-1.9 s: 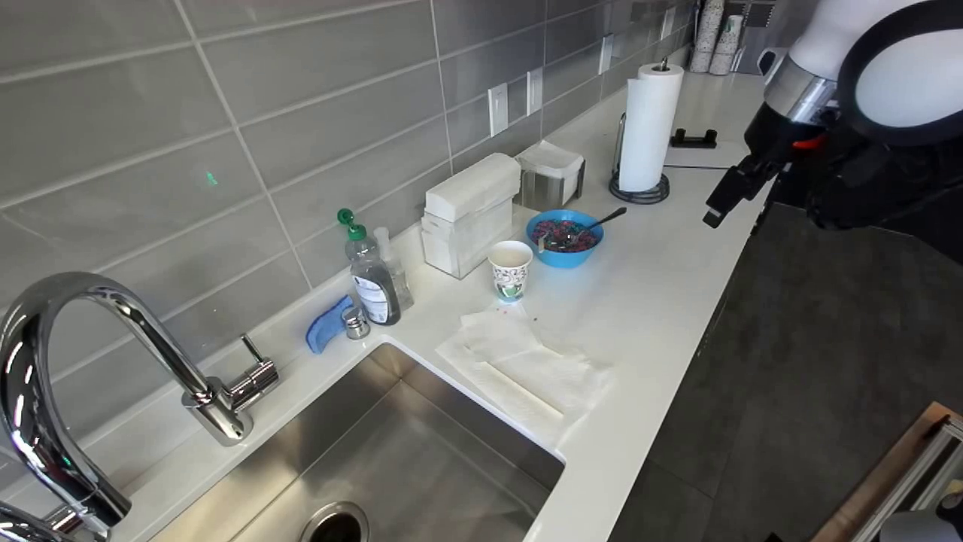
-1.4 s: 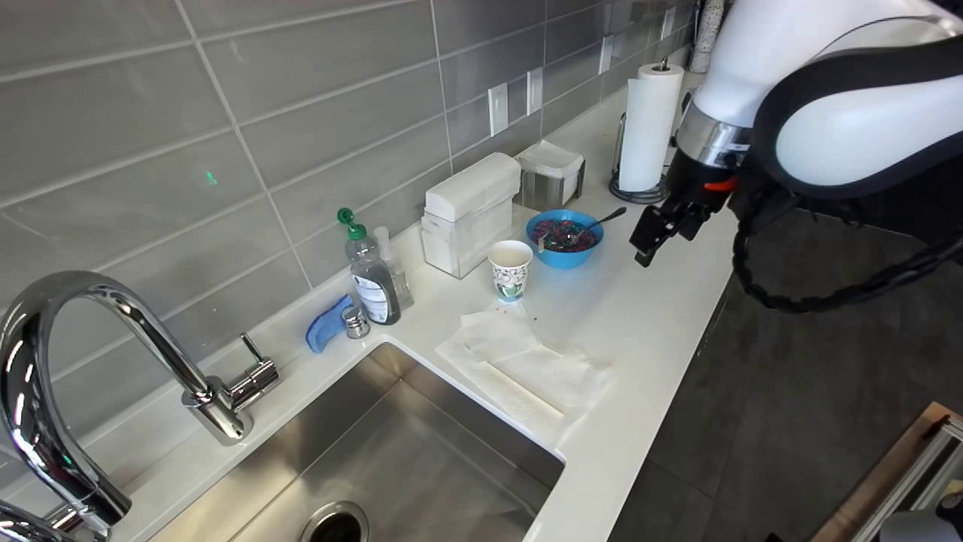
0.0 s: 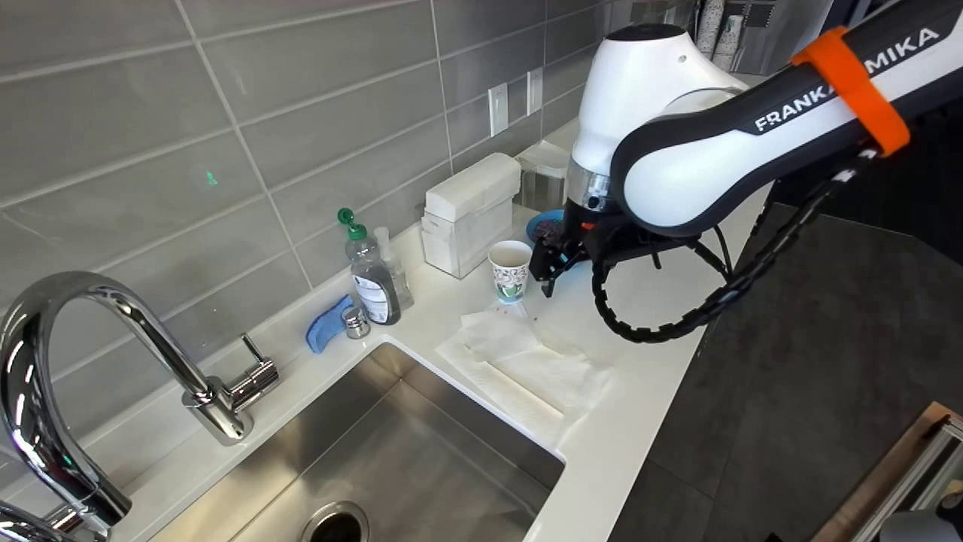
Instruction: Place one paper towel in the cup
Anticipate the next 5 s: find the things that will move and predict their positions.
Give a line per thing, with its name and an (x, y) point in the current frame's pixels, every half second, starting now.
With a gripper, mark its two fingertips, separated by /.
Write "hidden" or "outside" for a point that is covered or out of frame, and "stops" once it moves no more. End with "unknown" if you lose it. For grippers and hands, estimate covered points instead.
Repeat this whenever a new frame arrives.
gripper: (598, 278)/(549, 292) (573, 299)/(526, 310) (543, 313)/(510, 320) (520, 315)/(506, 318) (514, 313)/(503, 316) (511, 312)/(504, 314) (506, 312)/(502, 313) (500, 309)/(499, 309) (495, 297)/(494, 297) (501, 303)/(494, 305) (505, 308)/(496, 310)

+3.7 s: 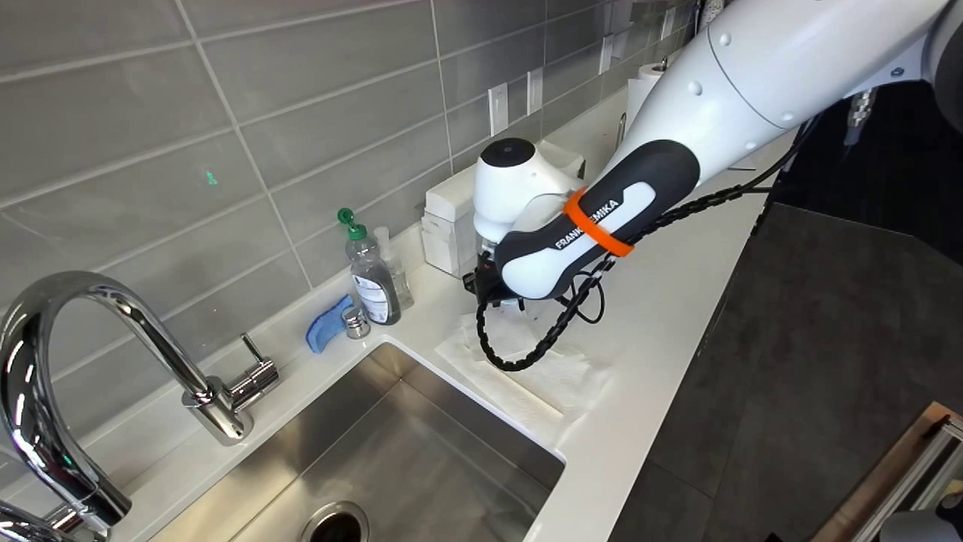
gripper: (495, 302)/(495, 302) (495, 299)/(495, 299) (506, 306)/(494, 309) (505, 308)/(496, 310) (507, 310)/(496, 313) (503, 311)/(499, 312) (501, 309)/(498, 309) (499, 300)/(497, 301) (482, 276)/(480, 277) (504, 244)/(501, 244) (523, 251)/(521, 251)

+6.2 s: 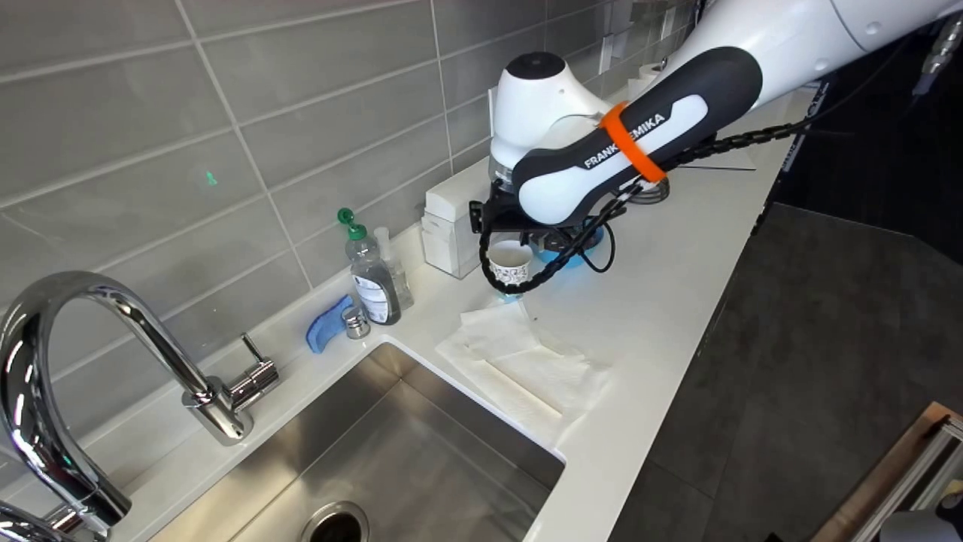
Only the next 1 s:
gripper: (520, 241)/(489, 242) (527, 236)/(483, 243) (562, 249)/(524, 266)

